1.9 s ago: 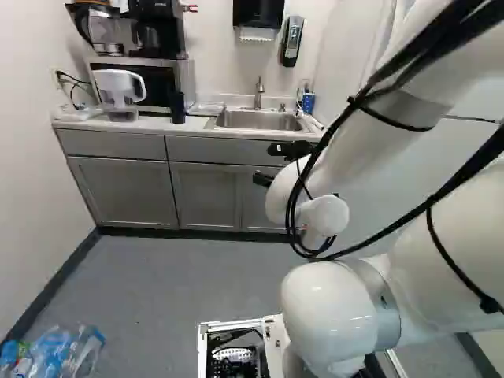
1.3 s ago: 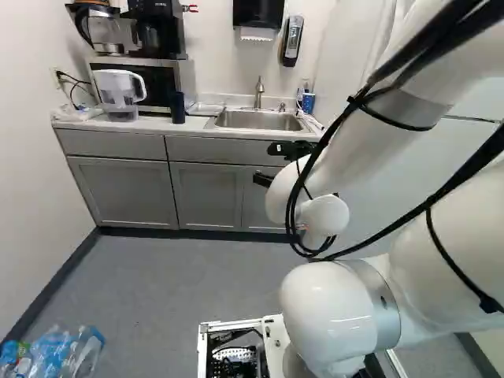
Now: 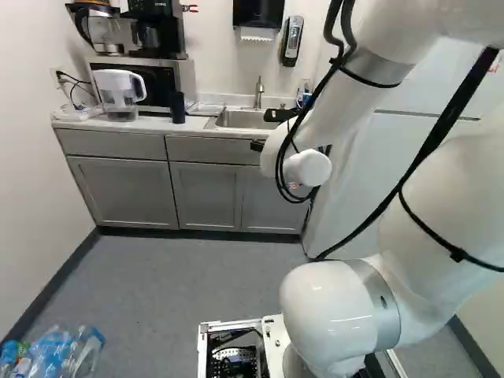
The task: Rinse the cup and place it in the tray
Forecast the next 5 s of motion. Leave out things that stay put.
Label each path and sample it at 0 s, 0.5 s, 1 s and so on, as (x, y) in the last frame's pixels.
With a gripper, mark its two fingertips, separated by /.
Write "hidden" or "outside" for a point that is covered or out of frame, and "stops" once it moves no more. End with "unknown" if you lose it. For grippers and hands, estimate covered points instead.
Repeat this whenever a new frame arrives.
black robot gripper: (256, 142)/(296, 145) (255, 133)/(296, 137) (255, 125)/(295, 128) (255, 118)/(295, 121) (255, 111)/(295, 114) (255, 104)/(295, 107) (255, 98)/(295, 102) (255, 93)/(295, 96) (255, 88)/(295, 91) (255, 82)/(295, 85) (255, 77)/(295, 81)

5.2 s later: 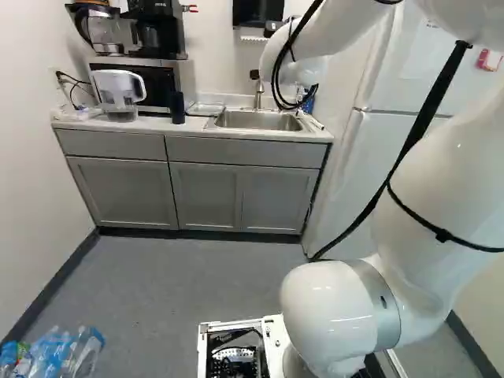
metal faucet handle: (260, 84) (260, 85) (269, 85) (285, 87) (302, 89) (312, 91) (316, 93) (318, 95) stops

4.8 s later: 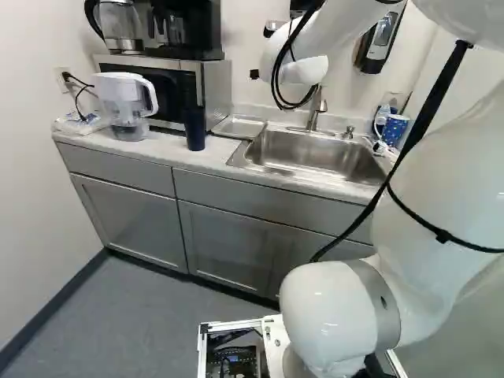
black robot gripper: (255, 76)/(295, 79) (257, 76)/(297, 79) (264, 76)/(303, 79) (272, 77)/(310, 80) (277, 81)/(314, 84) (281, 84)/(316, 87) (284, 85)/(319, 88) (287, 86)/(320, 89) (287, 86)/(321, 90) (288, 83)/(321, 86) (289, 78)/(322, 81)

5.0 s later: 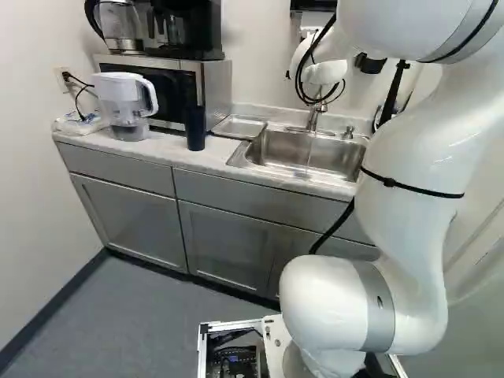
black robot gripper: (289, 78)/(322, 81) (288, 77)/(321, 80) (287, 76)/(320, 80) (284, 76)/(317, 80) (278, 78)/(313, 81) (270, 83)/(307, 86) (266, 94)/(304, 97) (265, 106)/(305, 110) (267, 118)/(306, 122) (271, 128)/(310, 131) (278, 131)/(317, 134)

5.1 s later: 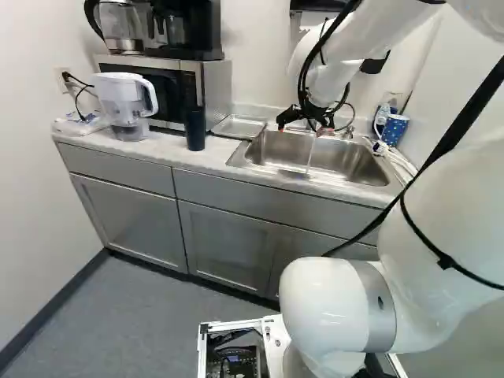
black robot gripper: (280, 132)/(319, 135) (288, 133)/(327, 136) (291, 133)/(330, 137) (287, 132)/(327, 136) (275, 132)/(316, 136) (263, 133)/(304, 136) (249, 134)/(290, 135) (236, 135)/(276, 133) (222, 136)/(262, 132) (208, 136)/(247, 130) (200, 135)/(238, 129)

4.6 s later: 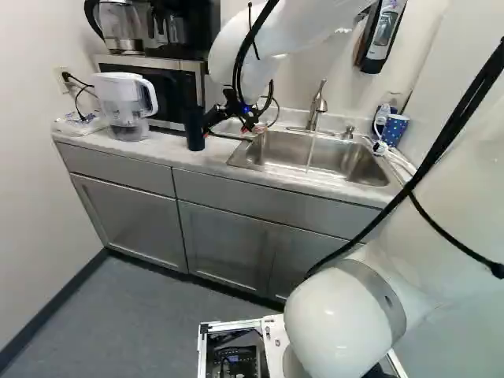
black robot gripper: (206, 135)/(244, 130) (199, 134)/(237, 129) (192, 133)/(229, 127) (185, 132)/(222, 126) (181, 127)/(222, 123) (179, 126)/(221, 123) (177, 125)/(220, 124) (176, 126)/(218, 125) (175, 125)/(217, 126) stops

